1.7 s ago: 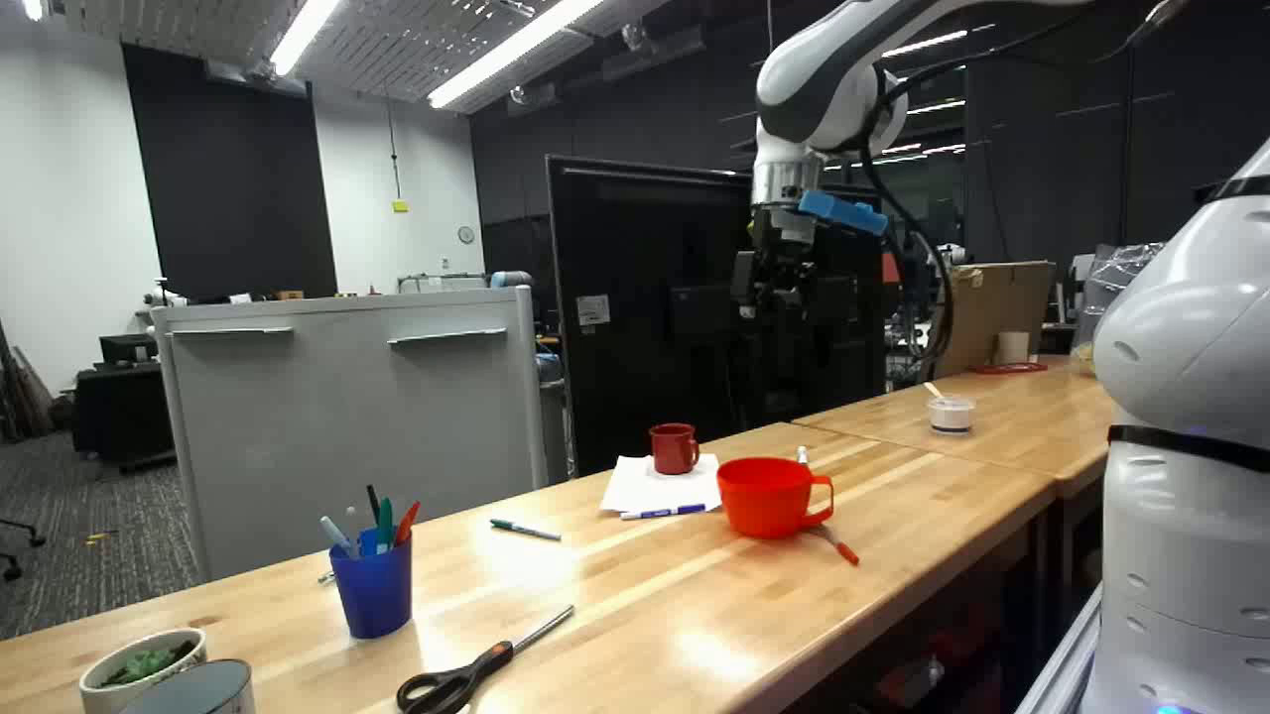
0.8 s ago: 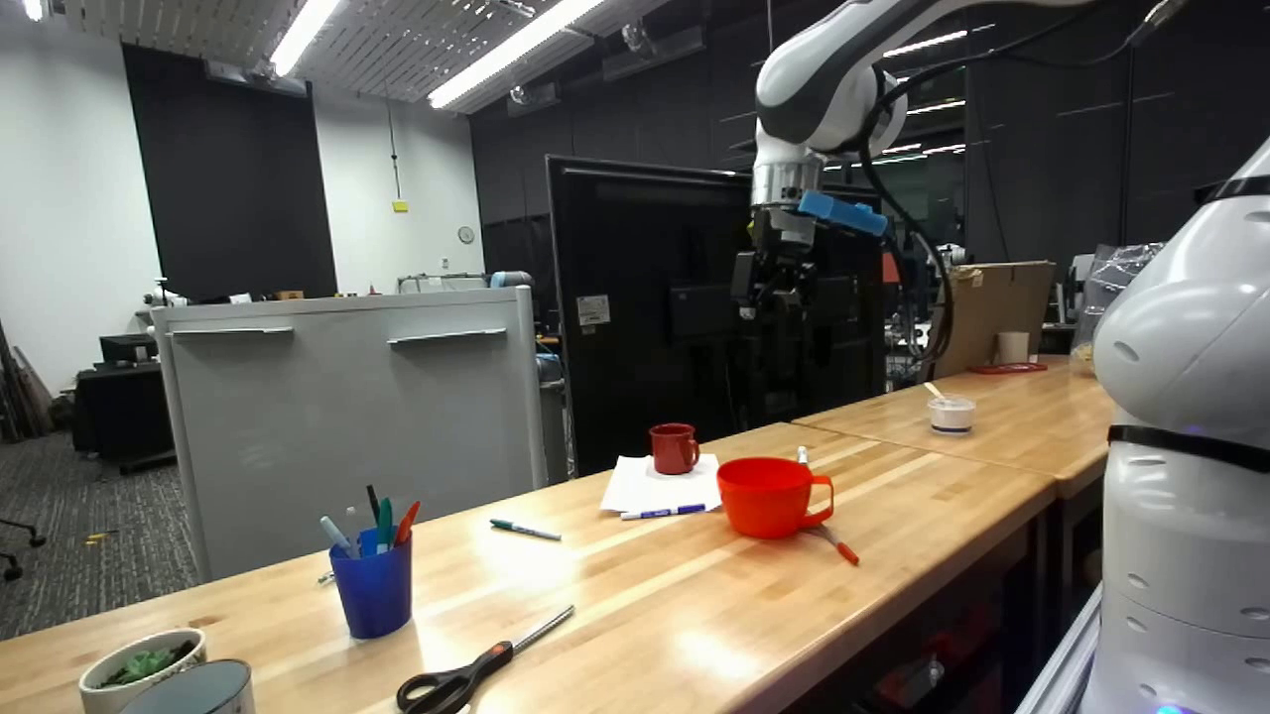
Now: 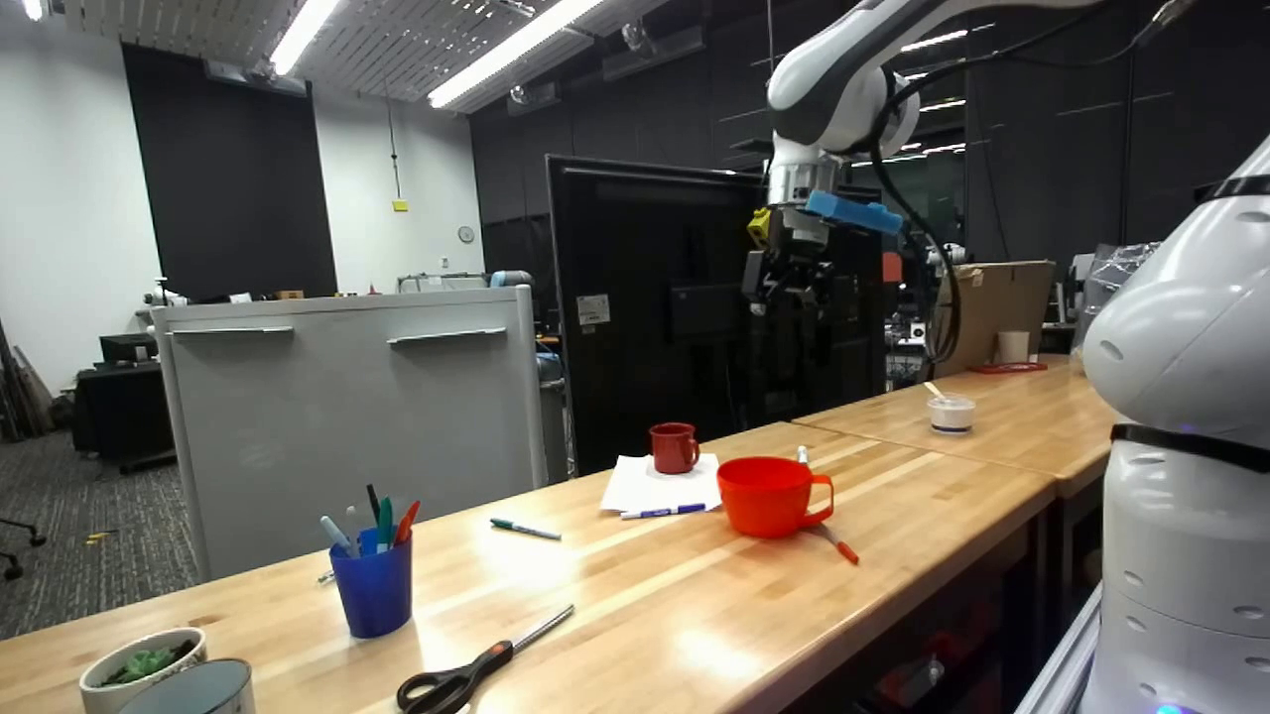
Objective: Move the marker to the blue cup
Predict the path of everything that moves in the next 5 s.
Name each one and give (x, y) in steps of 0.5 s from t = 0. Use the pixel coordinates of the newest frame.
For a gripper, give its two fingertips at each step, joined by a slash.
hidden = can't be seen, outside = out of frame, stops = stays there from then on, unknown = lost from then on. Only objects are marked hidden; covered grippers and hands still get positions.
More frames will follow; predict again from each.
gripper: (805, 340)/(761, 338) (839, 343)/(786, 340) (844, 349)/(791, 347) (847, 362)/(793, 360) (849, 394)/(797, 395) (849, 413)/(799, 415) (843, 432)/(793, 431) (836, 432)/(787, 430) (841, 448)/(791, 448) (842, 458)/(794, 459) (834, 464)/(787, 464)

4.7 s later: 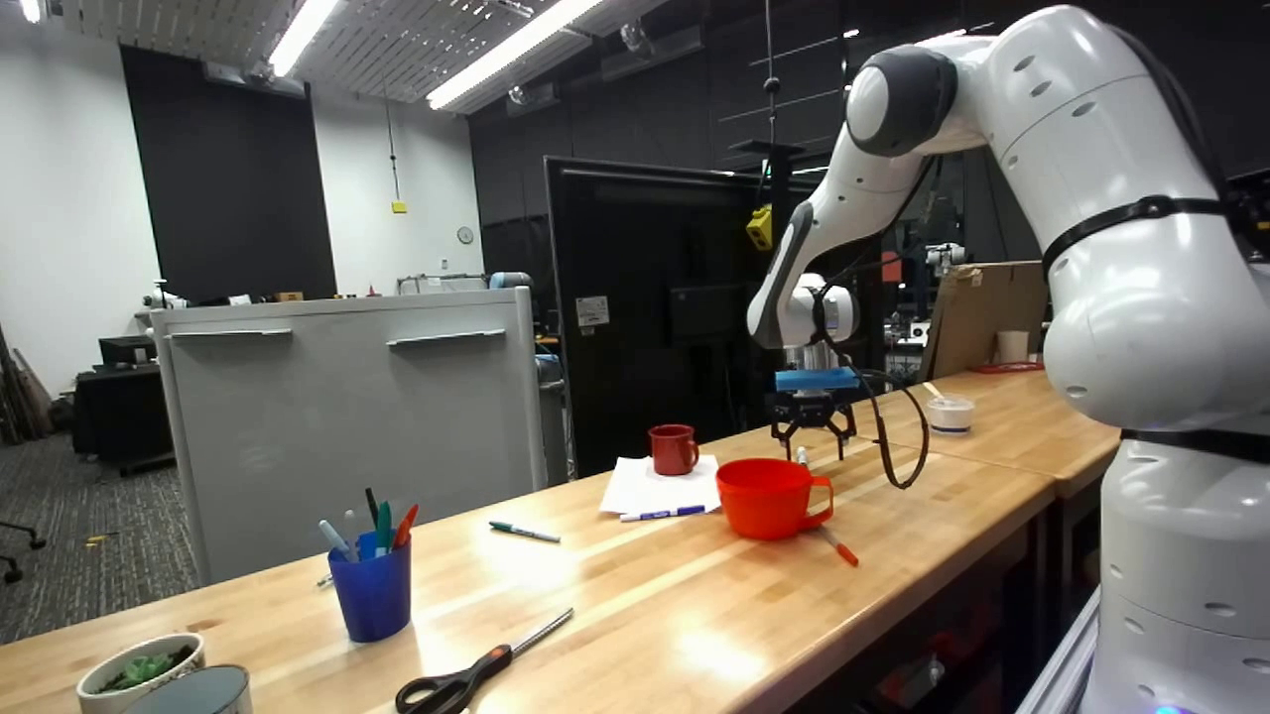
white marker with green cap: (804, 460) (804, 460) (804, 460) (801, 459) (800, 450) (800, 430) (801, 417) (801, 403) (793, 402) (749, 393) (706, 384)
gripper: (839, 460)/(791, 461) (831, 469)/(788, 469) (812, 469)/(790, 468) (807, 467)/(797, 467) (804, 457)/(794, 457) (804, 432)/(794, 433) (810, 407)/(800, 408) (811, 407)/(802, 409) (806, 410)/(797, 412) (762, 402)/(754, 405) (718, 390)/(710, 394)

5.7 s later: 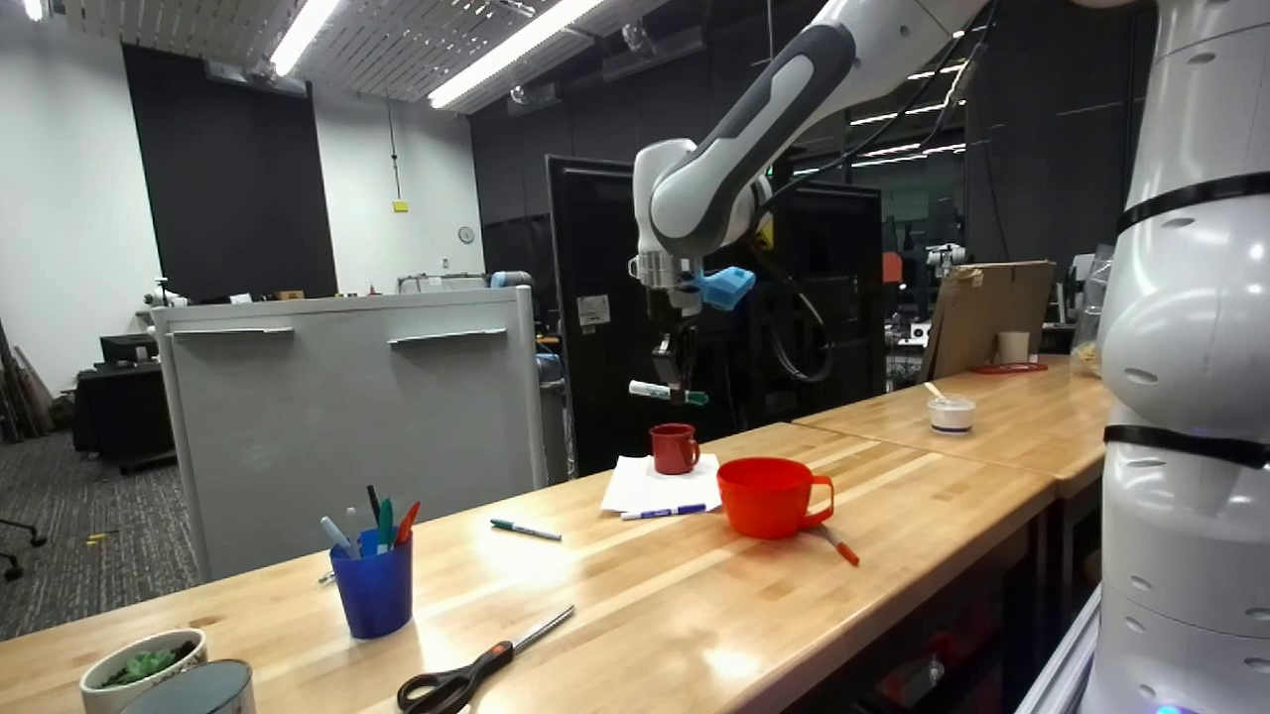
white marker with green cap: (669, 393) (661, 405) (661, 405) (654, 408) (636, 409) (619, 405) (584, 405) (553, 405) (548, 406) (514, 412) (466, 422)
gripper: (681, 399)/(677, 404) (674, 409)/(674, 414) (675, 409)/(675, 414) (671, 412)/(672, 417) (644, 413)/(649, 418) (630, 403)/(638, 407) (598, 393)/(607, 396) (559, 399)/(568, 401) (554, 401)/(564, 403) (539, 405)/(549, 407) (477, 406)/(489, 407)

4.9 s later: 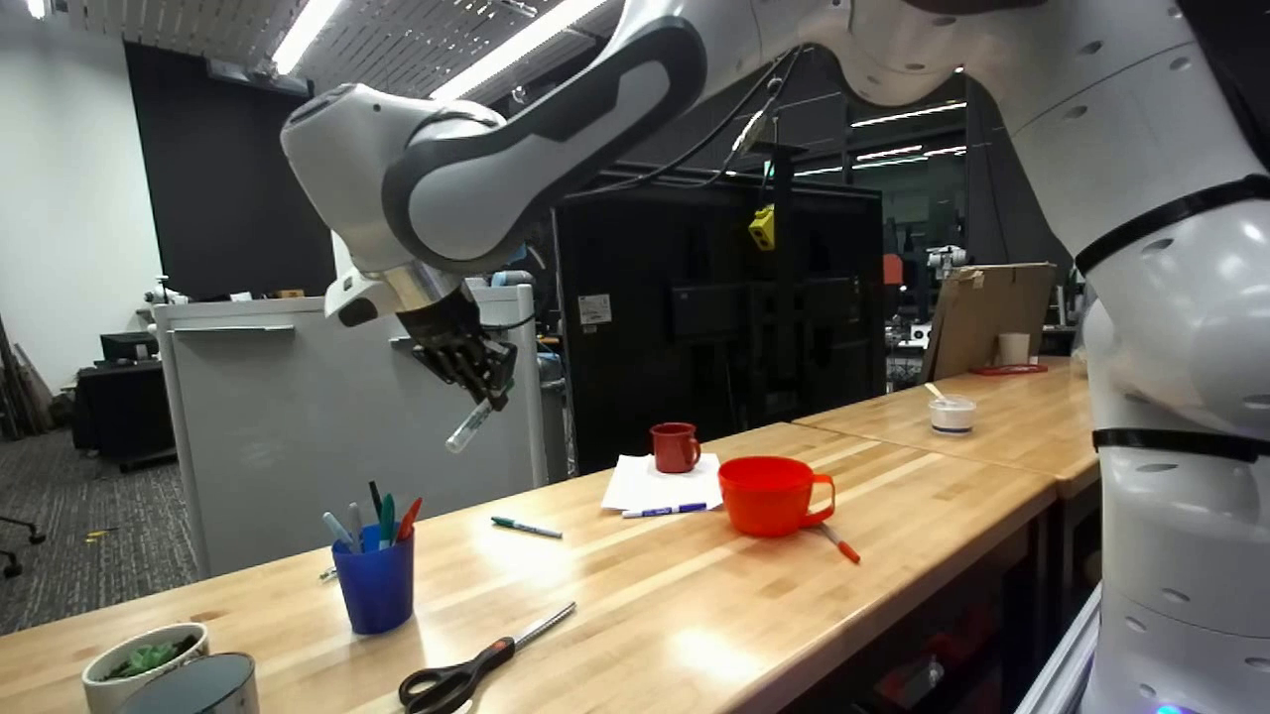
white marker with green cap: (476, 418) (439, 432) (402, 446) (397, 459) (391, 474) (387, 496) (389, 517) stops
gripper: (489, 405)/(501, 407) (449, 416)/(462, 416) (404, 424)/(419, 424) (398, 435)/(413, 434) (391, 442)/(406, 440) (388, 450)/(403, 449) (394, 460)/(409, 459) (393, 466)/(408, 465) (389, 474)/(411, 472) (367, 474)/(425, 470) (353, 462)/(423, 463)

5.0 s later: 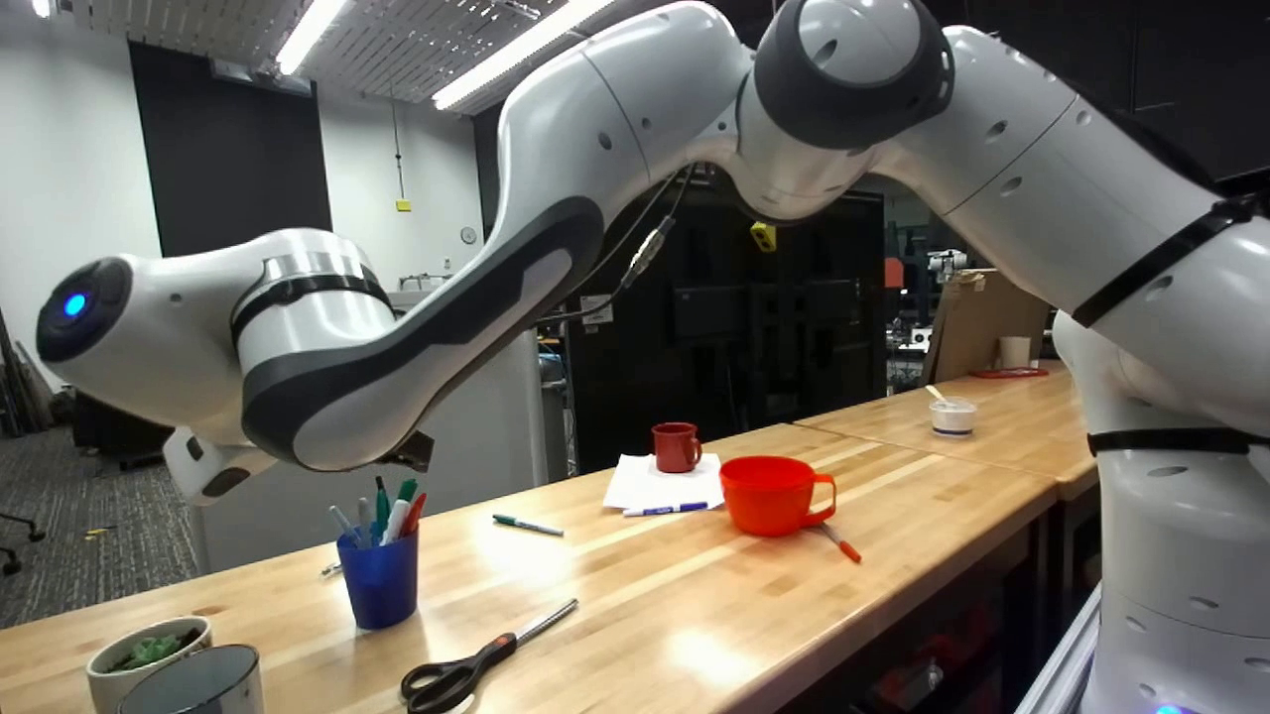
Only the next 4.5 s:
gripper: (353, 462)/(423, 463) (375, 436)/(436, 446) (365, 457)/(424, 473) (356, 463)/(415, 482) (369, 458)/(424, 485) (472, 454)/(508, 485) (570, 448)/(598, 472) (569, 447)/(587, 474) (594, 436)/(586, 463) (630, 417)/(601, 437)

